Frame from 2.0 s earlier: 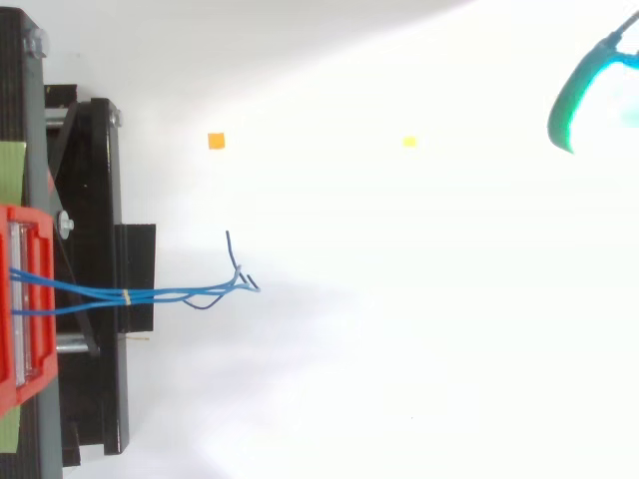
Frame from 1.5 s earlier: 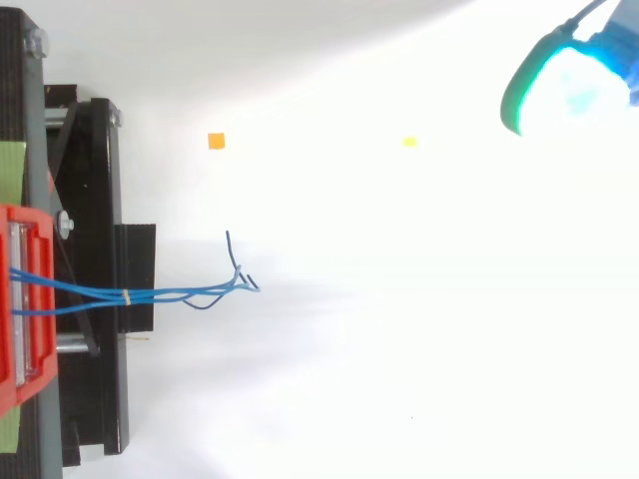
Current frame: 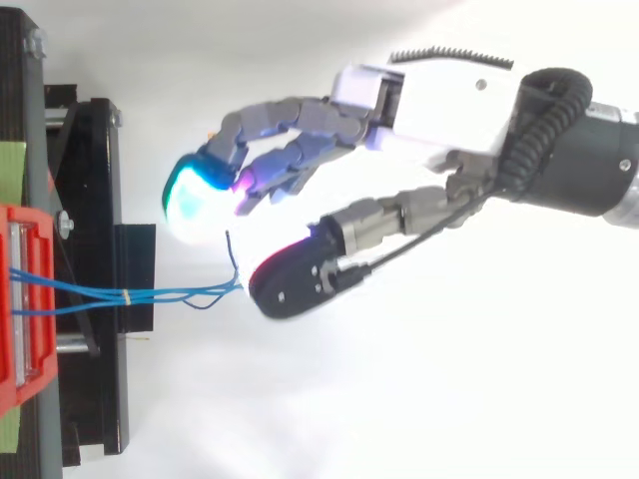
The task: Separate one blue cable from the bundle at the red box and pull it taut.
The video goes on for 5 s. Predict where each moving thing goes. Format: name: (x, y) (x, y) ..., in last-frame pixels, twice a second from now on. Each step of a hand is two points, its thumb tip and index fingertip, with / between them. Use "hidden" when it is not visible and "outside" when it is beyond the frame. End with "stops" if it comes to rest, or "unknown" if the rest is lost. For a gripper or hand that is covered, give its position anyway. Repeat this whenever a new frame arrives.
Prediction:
blue cable: (140, 290) (140, 290) (141, 291) (141, 292) (141, 291) (140, 290) (142, 287) (145, 286) (150, 289) (155, 291) (155, 291)
blue cable: (138, 295) (138, 295) (139, 296) (139, 297) (139, 296) (138, 295) (140, 291) (143, 290) (147, 293) (152, 295) (152, 295)
blue cable: (136, 301) (136, 301) (137, 302) (137, 303) (137, 302) (136, 301) (138, 297) (141, 296) (145, 297) (150, 299) (150, 301)
robot hand with glowing fingertips: (255, 294)/(190, 232) (238, 324)/(165, 273) (217, 358)/(144, 318) (200, 377)/(134, 344) (195, 362)/(133, 336) (191, 347)/(133, 329) (188, 334)/(141, 325) (186, 322)/(148, 324) (186, 317)/(152, 326) (187, 324)/(154, 328) (198, 329)/(158, 327)

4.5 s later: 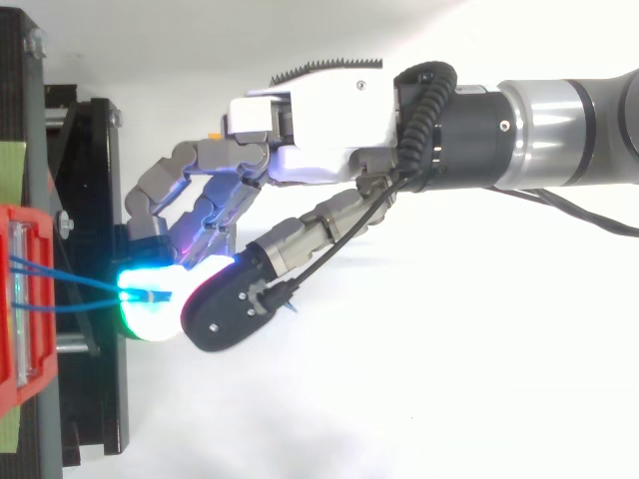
blue cable: (155, 291) (155, 291) (155, 283) (157, 281) (160, 278) (162, 277) (165, 276) (167, 275) (169, 275) stops
blue cable: (152, 295) (152, 295) (153, 287) (155, 285) (157, 282) (159, 282) (162, 281) (164, 281) (166, 281) stops
blue cable: (150, 299) (150, 301) (151, 293) (153, 292) (155, 290) (157, 289) (159, 289) (161, 289) (163, 289) stops
robot hand with glowing fingertips: (187, 324)/(154, 328) (198, 329)/(158, 327) (189, 329)/(156, 320) (186, 324)/(159, 318) (183, 319)/(162, 315) (199, 333)/(167, 314) (214, 347)/(172, 313) (208, 338)/(173, 313) (210, 338)/(174, 313) (219, 345)/(178, 312) (208, 330)/(182, 312)

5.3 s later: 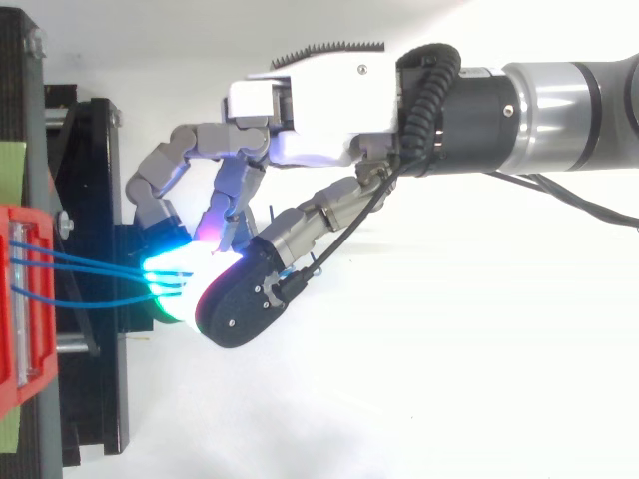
blue cable: (166, 294) (149, 334) (141, 348) stops
robot hand with glowing fingertips: (201, 320)/(184, 311) (230, 347)/(191, 310) (233, 351)/(192, 310) (210, 322)/(191, 310) (202, 314)/(191, 311) (210, 328)/(192, 311) (215, 336)/(192, 312) (215, 337)/(192, 312) (213, 332)/(192, 312) stops

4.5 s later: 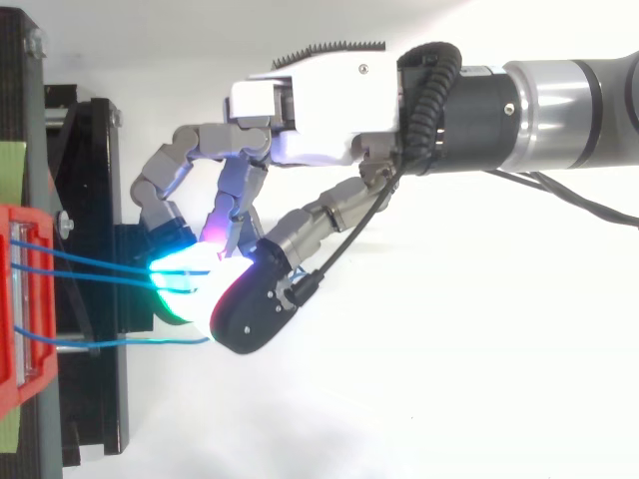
blue cable: (178, 272) (178, 275) (179, 277) (181, 279) (182, 281) (182, 283) (182, 285) (184, 288) (186, 289) (188, 291) (190, 296)
blue cable: (173, 289) (172, 295) (170, 300) (159, 316) (142, 334) stops
robot hand with glowing fingertips: (212, 327)/(192, 312) (212, 328)/(193, 314) (212, 330)/(194, 316) (221, 341)/(195, 318) (226, 344)/(196, 319) (204, 319)/(195, 320) (194, 311)/(195, 320) (200, 315)/(196, 320) (208, 314)/(200, 321) (216, 312)/(200, 326) (219, 320)/(184, 327)

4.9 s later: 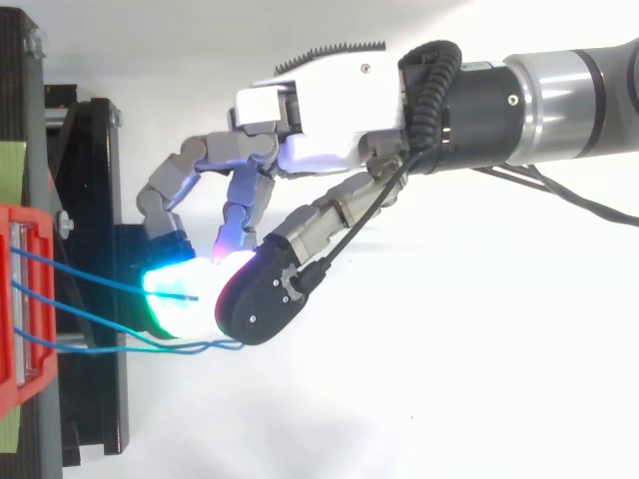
blue cable: (190, 296) (191, 296) (193, 295) (193, 294) (192, 293) (191, 293) (194, 291) (200, 288) (202, 283) (212, 271) (233, 246)
robot hand with glowing fingertips: (220, 319)/(184, 327) (216, 323)/(185, 327) (213, 326)/(187, 327) (210, 328)/(188, 327) (211, 328)/(189, 327) (211, 326)/(190, 324) (225, 326)/(205, 319) (246, 324)/(228, 316) (248, 316)/(233, 317) (268, 299)/(252, 304) (314, 271)/(296, 275)

